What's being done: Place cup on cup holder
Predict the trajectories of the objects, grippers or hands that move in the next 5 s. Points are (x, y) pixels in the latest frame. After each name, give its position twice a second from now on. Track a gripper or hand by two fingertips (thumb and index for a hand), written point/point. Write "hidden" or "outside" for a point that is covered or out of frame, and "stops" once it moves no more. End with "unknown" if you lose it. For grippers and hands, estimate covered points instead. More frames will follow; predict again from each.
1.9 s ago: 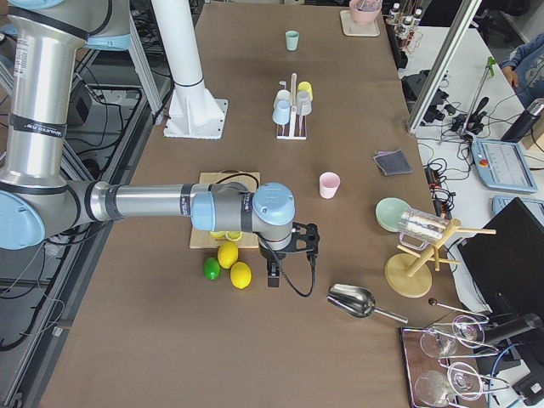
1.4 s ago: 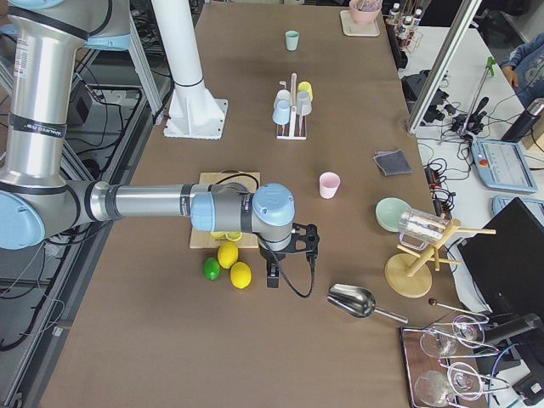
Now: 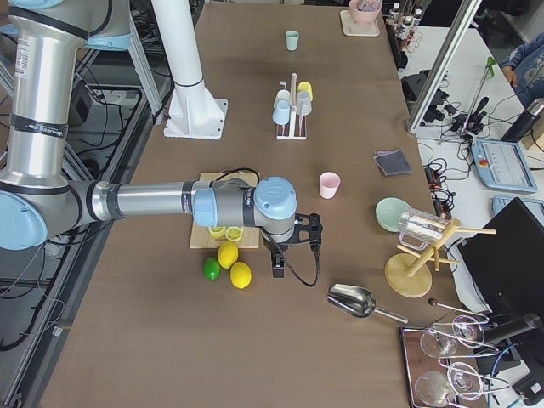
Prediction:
human hand: (515, 81)/(513, 86) (515, 81)/(513, 86) (516, 82)/(513, 87) (516, 82)/(513, 87) (520, 81)/(517, 87) (525, 81)/(522, 88) (531, 77)/(527, 84) (536, 73)/(532, 79) (541, 69)/(537, 75) (540, 68)/(539, 74) (539, 68)/(542, 73)
robot's left gripper: outside/(298, 1) outside/(297, 1) outside/(297, 1) outside/(297, 1) outside/(297, 1) outside/(298, 1) outside/(314, 0) outside/(320, 3) (317, 15)/(316, 22) (314, 28)/(311, 36) (312, 28)/(308, 36)
robot's right gripper: (280, 240)/(280, 270) (284, 243)/(285, 272) (301, 229)/(307, 256) (310, 205)/(322, 227) (314, 186)/(328, 201) (318, 178)/(334, 191) (325, 172)/(342, 184) (328, 167)/(347, 178) (325, 167)/(344, 175) (323, 169)/(343, 175) (320, 173)/(340, 177)

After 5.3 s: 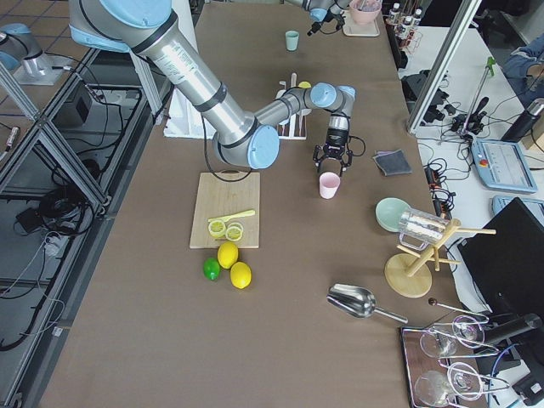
robot's left gripper: (311, 29)/(307, 36) (306, 32)/(303, 40) (301, 36)/(299, 45) (297, 40)/(294, 48) (294, 42)/(291, 50) stops
robot's right gripper: (319, 173)/(339, 177) (317, 174)/(337, 178) (316, 178)/(336, 182) (315, 180)/(335, 184) (316, 183)/(337, 187) (317, 186)/(337, 190) (317, 190)/(337, 193) (315, 192)/(336, 195) (315, 194)/(335, 197) stops

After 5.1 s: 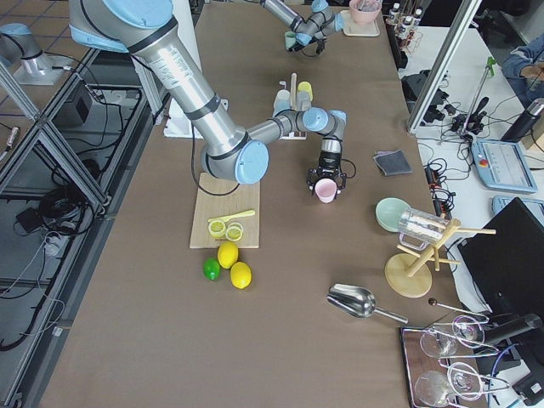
pink cup: (326, 190) (326, 190) (326, 190) (333, 188) (341, 185) (335, 178) (328, 171) (326, 169) (323, 166) (328, 159) (338, 150)
mint green cup: (292, 41) (291, 41) (291, 41) (294, 32) (296, 24) (309, 17) (323, 13) (335, 20) (347, 27) (343, 27) (332, 23)
human hand: (536, 68)/(542, 72) (536, 68)/(542, 72) (536, 68)/(542, 72) (537, 65)/(542, 69) (539, 62)/(542, 66) (537, 59)/(542, 64) (536, 55)/(542, 61) (538, 51)/(542, 56) (539, 46)/(542, 50) outside outside
robot's left gripper: (292, 43)/(288, 51) (292, 43)/(288, 51) (291, 44)/(288, 50) (291, 41)/(288, 47) (296, 27)/(293, 33) (308, 16)/(304, 22) (328, 15)/(323, 21) (347, 20)/(341, 27) (358, 30)/(351, 36) (345, 37)/(336, 41) (333, 30)/(323, 31)
robot's right gripper: (313, 197)/(334, 200) (315, 199)/(331, 201) (317, 200)/(334, 201) (324, 200)/(341, 202) (332, 195)/(350, 198) (329, 186)/(347, 191) (322, 172)/(339, 179) (322, 166)/(337, 174) (319, 160)/(333, 170) (326, 159)/(341, 167) (333, 148)/(349, 153)

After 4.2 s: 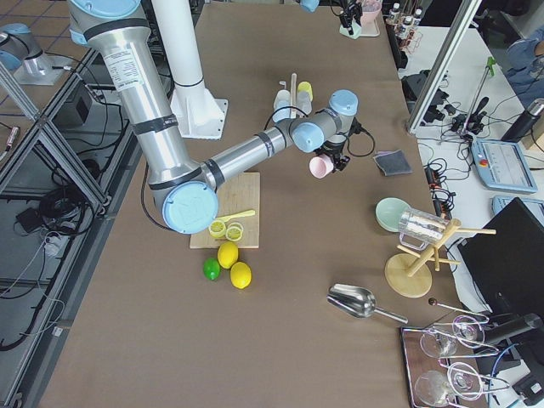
pink cup: (322, 166) (331, 157) (341, 147) (347, 134) (350, 124) hidden hidden hidden hidden hidden hidden
mint green cup: (350, 30) (339, 26) (328, 22) (320, 25) (312, 34) (298, 46) (290, 55) (289, 61) (288, 66) (287, 69) (286, 71)
robot's left gripper: (357, 32)/(350, 37) (340, 37)/(331, 39) (332, 26)/(322, 27) (330, 22)/(319, 24) (316, 38)/(305, 39) (304, 45)/(294, 47) (298, 53)/(288, 55) (297, 59)/(288, 61) (299, 63)/(289, 66) (297, 65)/(288, 68) (294, 68)/(284, 70)
robot's right gripper: (321, 161)/(335, 171) (328, 154)/(343, 162) (335, 143)/(352, 148) (342, 121)/(359, 127) (340, 100)/(356, 107) (327, 86)/(343, 92) (314, 85)/(331, 90) (310, 80)/(327, 83) (314, 76)/(331, 79) (312, 74)/(328, 77) (305, 79)/(321, 81)

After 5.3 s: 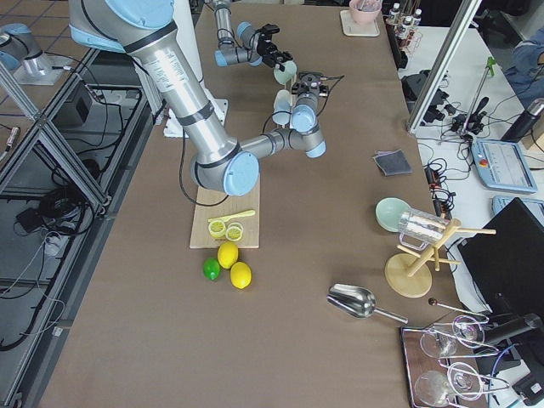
mint green cup: (285, 72) (284, 77) (283, 81) (283, 85) stops
robot's left gripper: (295, 68)/(285, 71) (295, 70)/(285, 73) (294, 70)/(285, 73) (295, 69)/(282, 73) (298, 66)/(285, 70) (307, 63)/(293, 68) (318, 59)/(303, 65) (324, 56)/(309, 61) (333, 43)/(323, 49) (327, 33)/(323, 42) (317, 17)/(318, 26)
robot's right gripper: (305, 81)/(321, 82) (306, 84)/(321, 85) (304, 86)/(319, 87) (302, 89)/(318, 90) (302, 89)/(317, 90) (299, 90)/(319, 91) (300, 90)/(320, 92) (310, 92)/(330, 95) (326, 96)/(347, 100) (343, 113)/(363, 122) (359, 144)/(376, 157)

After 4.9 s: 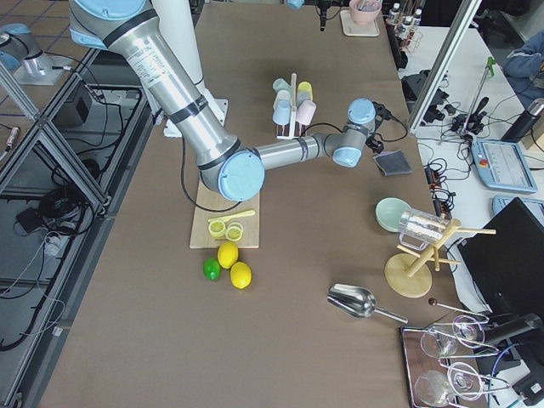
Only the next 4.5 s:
robot's left gripper: (322, 22)/(321, 32) (305, 4)/(309, 12) outside/(300, 4) outside/(299, 1) outside outside outside outside stops
robot's right gripper: (357, 137)/(374, 149) (361, 153)/(376, 170) (345, 178)/(354, 198) (321, 229)/(323, 254) (309, 240)/(301, 266) (295, 255)/(284, 282) (287, 265)/(280, 294) (286, 268)/(278, 296) stops

